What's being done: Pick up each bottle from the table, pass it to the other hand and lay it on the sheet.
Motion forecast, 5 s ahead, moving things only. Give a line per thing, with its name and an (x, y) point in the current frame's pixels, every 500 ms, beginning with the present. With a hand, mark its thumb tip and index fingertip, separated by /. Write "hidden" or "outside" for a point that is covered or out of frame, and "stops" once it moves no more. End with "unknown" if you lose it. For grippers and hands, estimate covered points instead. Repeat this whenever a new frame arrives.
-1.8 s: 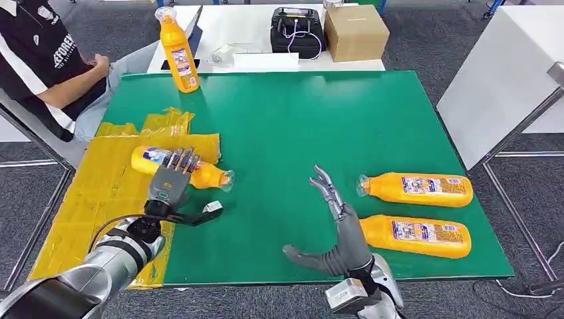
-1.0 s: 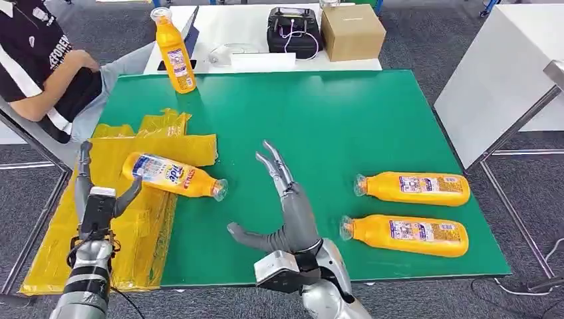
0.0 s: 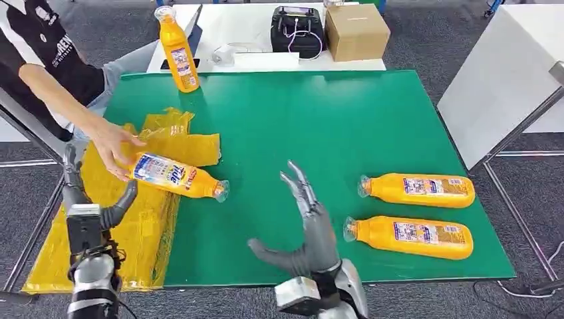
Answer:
orange detergent bottle: (175, 175) (162, 151) (186, 97) (186, 76) stops
orange detergent bottle: (419, 189) (419, 189) (419, 189) (419, 189) (419, 189) (419, 189) (419, 189) (419, 190) (420, 190) (422, 192) (414, 175)
left robot hand: (134, 182)/(74, 147) (195, 251)/(180, 191) (202, 259)/(191, 196) (213, 257)/(209, 195) (217, 252)/(214, 195) (217, 248)/(214, 193) (216, 245)/(214, 190) (217, 242)/(214, 188) (219, 240)/(216, 187) (219, 238)/(217, 189) (224, 241)/(220, 191)
right robot hand: (249, 241)/(281, 174) (389, 236)/(420, 185) (417, 234)/(438, 183) (427, 209)/(437, 154) (423, 195)/(425, 146) (423, 194)/(426, 152) (426, 195)/(431, 160) (425, 198)/(427, 167) (418, 204)/(412, 173) (421, 204)/(412, 178) (410, 190)/(407, 158)
human hand on the left: (145, 144)/(132, 167) (137, 117)/(130, 147) (165, 76)/(175, 107) (178, 84)/(197, 98) (123, 56)/(133, 63) (113, 62)/(120, 68) (118, 80)/(124, 87) (121, 91)/(127, 98) stops

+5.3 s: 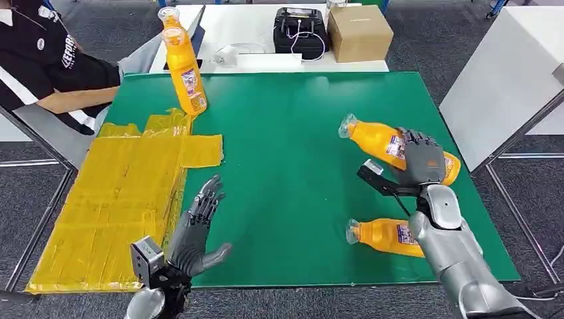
orange detergent bottle: (402, 150) (370, 131) (284, 160) (260, 170) (250, 179) (236, 193) (222, 207) (213, 200) (204, 194) (193, 183) (177, 170)
left robot hand: (230, 246)/(224, 194) (242, 248)/(234, 195) (257, 249)/(249, 194) (256, 243)/(246, 191) (254, 237)/(242, 188) (251, 229)/(240, 188) (248, 220)/(238, 187) (237, 207)/(224, 178) (227, 194)/(211, 169) (217, 183)/(190, 159) (205, 178)/(166, 150)
right robot hand: (393, 170)/(399, 129) (375, 166)/(389, 119) (284, 189)/(301, 151) (259, 200)/(276, 163) (247, 209)/(265, 172) (236, 222)/(250, 181) (225, 234)/(234, 189) (221, 241)/(230, 187) (217, 247)/(226, 185) (215, 245)/(225, 177) (224, 232)/(238, 161)
human hand on the left: (124, 87)/(131, 93) (95, 43)/(107, 54) (70, 31)/(71, 33) (69, 30)/(61, 21) (78, 37)/(72, 33) stops

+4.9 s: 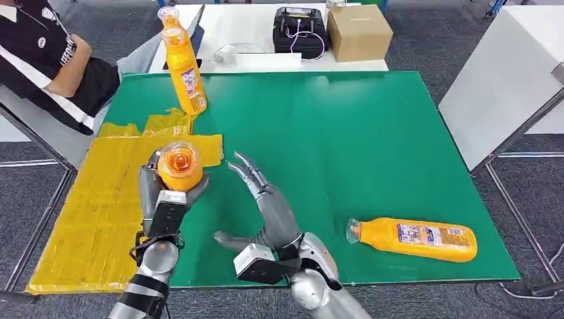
orange detergent bottle: (180, 169) (164, 174) (148, 180) (152, 174) (168, 160) (172, 157) (165, 179) stops
left robot hand: (208, 176)/(165, 149) (192, 183)/(171, 155) (176, 189)/(177, 161) (175, 184)/(178, 157) (177, 174)/(174, 147) (177, 169)/(165, 138) (171, 156)/(131, 119) (162, 162)/(113, 135) (178, 187)/(139, 149) (190, 201)/(158, 157) (194, 200)/(162, 155)
right robot hand: (216, 234)/(228, 164) (255, 223)/(277, 150) (293, 212)/(325, 137) (291, 217)/(317, 142) (282, 221)/(301, 148) (282, 221)/(299, 150) (297, 222)/(314, 157) (338, 240)/(344, 182) (416, 266)/(423, 212) (467, 277)/(479, 222) (463, 264)/(483, 216)
human hand on the left: (78, 37)/(72, 33) (78, 37)/(72, 33) (78, 37)/(72, 33) (78, 37)/(72, 33) (78, 37)/(72, 33) (78, 37)/(72, 33) (81, 38)/(75, 36) (88, 49)/(99, 60) (101, 107)/(112, 120) (112, 139)/(123, 157) (118, 139)/(124, 160)

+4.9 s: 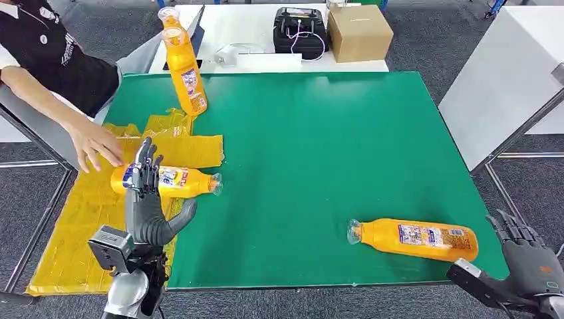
orange detergent bottle: (164, 181) (165, 178) (159, 180) (151, 171) (163, 154) (189, 157) (185, 161) (165, 149) (136, 81) (135, 49) (144, 55)
orange detergent bottle: (413, 239) (413, 239) (414, 239) (419, 239) (403, 232) (360, 205) (331, 181) (295, 179) (268, 181) (251, 192) (243, 198)
left robot hand: (193, 201)/(161, 156) (198, 199)/(167, 152) (202, 197)/(171, 152) (204, 197)/(174, 154) (199, 208)/(171, 164) (201, 220)/(174, 175) (227, 221)/(200, 174) (255, 224)/(233, 174) (268, 220)/(243, 173) (269, 213)/(245, 172) (268, 210)/(247, 172)
right robot hand: (467, 265)/(487, 217) (447, 258)/(463, 215) (424, 257)/(432, 215) (416, 258)/(417, 218) (403, 252)/(404, 214) (362, 229)/(369, 191) (332, 209)/(349, 173) (297, 211)/(313, 172) (269, 214)/(286, 176) (253, 223)/(269, 185) (248, 229)/(262, 189)
human hand on the left: (115, 138)/(123, 159) (129, 141)/(128, 162) (128, 149)/(120, 171) (125, 148)/(115, 171) (143, 128)/(136, 146) (159, 128)/(151, 141) (138, 140)/(130, 156) (126, 113)/(118, 131) (113, 42)/(108, 57) (123, 12)/(118, 28) (121, 11)/(125, 30)

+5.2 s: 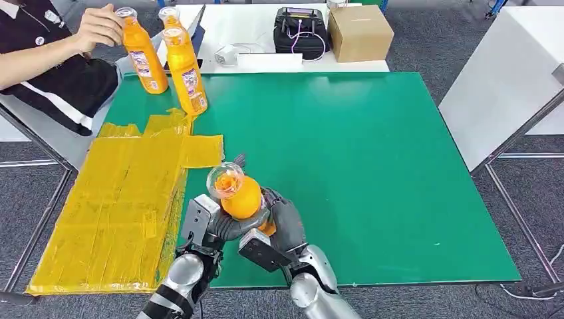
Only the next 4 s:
orange detergent bottle: (144, 55) (148, 54) (152, 54) stops
orange detergent bottle: (242, 197) (235, 194) (227, 190) (214, 179) (194, 165) (188, 175) (182, 185) (180, 188) (193, 165)
left robot hand: (268, 210)/(247, 173) (259, 201)/(237, 170) (250, 192)/(228, 167) (230, 183)/(220, 158) (202, 177)/(216, 144) (200, 186)/(211, 156) (198, 195)/(206, 168) (196, 199)/(202, 174) (196, 182)/(199, 161)
right robot hand: (247, 229)/(261, 189) (245, 232)/(263, 186) (244, 235)/(264, 182) (250, 234)/(274, 173) (264, 229)/(293, 160) (267, 229)/(292, 160) (270, 230)/(292, 159) (272, 230)/(291, 159) (268, 230)/(287, 161)
human hand on the left: (113, 6)/(124, 26) (124, 8)/(135, 20) (134, 10)/(146, 15) (140, 14)/(153, 11) (135, 26)/(151, 20) (129, 57)/(139, 62) (123, 87)/(128, 103) (122, 112)/(124, 136) (142, 119)/(154, 134)

